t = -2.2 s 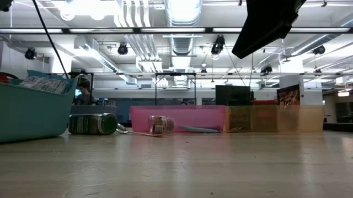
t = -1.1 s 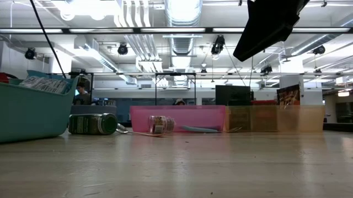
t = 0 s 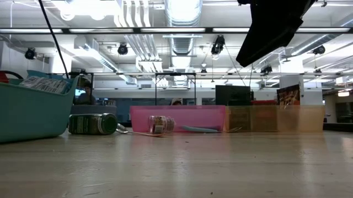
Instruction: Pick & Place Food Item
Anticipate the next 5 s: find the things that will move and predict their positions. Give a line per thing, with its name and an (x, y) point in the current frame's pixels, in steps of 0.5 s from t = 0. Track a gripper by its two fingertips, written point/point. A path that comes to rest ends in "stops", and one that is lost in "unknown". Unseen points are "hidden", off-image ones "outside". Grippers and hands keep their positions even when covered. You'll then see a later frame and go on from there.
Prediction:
wooden-handled fork: hidden hidden hidden hidden hidden hidden hidden hidden (36, 22) (95, 32) (162, 60)
robot's left gripper: outside outside outside outside outside outside outside outside (73, 22)/(66, 18) (139, 13)/(138, 11) (165, 59)/(165, 58)
robot's right gripper: (239, 62)/(242, 66) (239, 63)/(242, 66) (239, 63)/(242, 66) (239, 63)/(242, 66) (240, 63)/(243, 66) (240, 63)/(243, 66) (239, 62)/(243, 66) (239, 62)/(243, 66) (238, 60)/(241, 64) (235, 55)/(239, 60) (240, 56)/(242, 62)

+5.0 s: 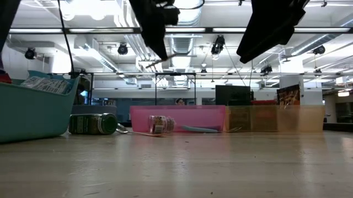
wooden-handled fork: (162, 60) (178, 81) (179, 83) (165, 127) stops
robot's left gripper: (165, 59)/(165, 58) (180, 81)/(180, 81) (183, 81)/(183, 81) (178, 82)/(178, 82) (172, 77)/(172, 77) (156, 38)/(156, 38) (144, 47)/(144, 47) (146, 61)/(146, 61) (146, 57)/(146, 57) (166, 61)/(166, 61) (184, 80)/(186, 78)
robot's right gripper: (240, 56)/(242, 62) (232, 49)/(236, 58) (231, 48)/(235, 57) (231, 48)/(235, 57) (231, 48)/(235, 57) (237, 60)/(241, 67) (236, 60)/(239, 67) (226, 51)/(227, 58) (208, 50)/(212, 48) (220, 72)/(225, 67) (229, 65)/(236, 61)

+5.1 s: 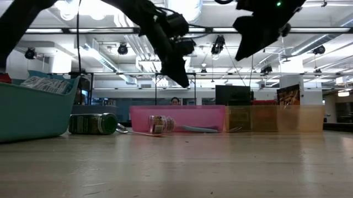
robot's left gripper: (185, 86)/(188, 84) (188, 108)/(192, 107) (183, 122)/(186, 122) (172, 125)/(174, 125) (173, 124)/(173, 124) (173, 116)/(173, 116) (178, 107)/(178, 107) (180, 119)/(182, 119) (177, 127)/(178, 127) (176, 125)/(176, 125) (177, 116)/(177, 116)
robot's right gripper: (236, 61)/(243, 58) (250, 48)/(258, 49) (250, 49)/(258, 50) (250, 49)/(258, 50) (251, 51)/(259, 52) stops

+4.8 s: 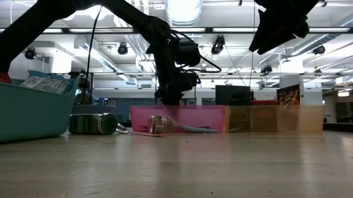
wooden-handled fork: (165, 127) (165, 127) (165, 127) (165, 127) (165, 127) (165, 127) (165, 127) (166, 126) (166, 122) (166, 119) (164, 77)
robot's left gripper: (176, 119)/(176, 119) (187, 113)/(187, 113) (188, 123)/(190, 123) (184, 126)/(186, 126) (183, 127)/(183, 127) (186, 115)/(186, 115) (183, 116)/(186, 116) (173, 124)/(177, 125) (167, 127)/(168, 128) (167, 115)/(168, 116) (170, 79)/(171, 79)
robot's right gripper: (251, 51)/(258, 54) (252, 53)/(259, 55) (250, 52)/(258, 55) (251, 52)/(258, 56) (251, 52)/(258, 56) (252, 54)/(259, 57) (252, 54)/(258, 57) (253, 53)/(259, 57) (251, 51)/(257, 56) (250, 51)/(256, 55) (230, 33)/(237, 41)

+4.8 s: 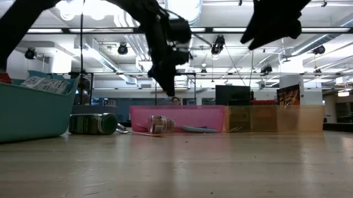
wooden-handled fork: (169, 91) (157, 56) (170, 12) (171, 7) (172, 3) (175, 6) (183, 14) (187, 53) (191, 93) (193, 119) (192, 125)
robot's left gripper: (170, 95)/(171, 95) (170, 55)/(170, 54) (179, 9)/(179, 6) outside outside outside (166, 21)/(167, 0) (138, 43)/(140, 26) (136, 43)/(137, 26) stops
robot's right gripper: (243, 45)/(250, 50) (214, 23)/(222, 31) outside outside outside outside (175, 2)/(176, 4) (180, 55)/(181, 56) (177, 94)/(177, 94) (183, 118)/(184, 118) (187, 127)/(188, 128)

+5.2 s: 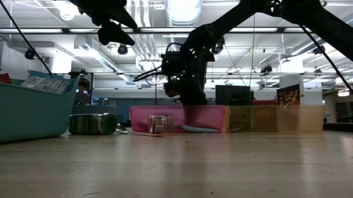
blue-handled utensil: (210, 129) (211, 130) (211, 130) (211, 130) (211, 130) (211, 130) (211, 130) (212, 130) (214, 131) (220, 131) (213, 123)
robot's left gripper: (134, 44)/(136, 28) (134, 44)/(136, 28) (134, 44)/(135, 28) (131, 53)/(132, 38) (134, 51)/(135, 36) (134, 51)/(135, 36) (134, 51)/(135, 36) (134, 51)/(135, 36) (134, 51)/(135, 36) (133, 52)/(136, 35) (134, 72)/(141, 55)
robot's right gripper: (187, 127)/(188, 128) (185, 125)/(189, 128) (186, 99)/(189, 103) (198, 107)/(198, 107) (201, 117)/(201, 117) (216, 126)/(216, 126) (217, 123)/(216, 124) (209, 130)/(206, 131) (209, 140)/(206, 138) (208, 138)/(208, 138) (200, 124)/(199, 124)

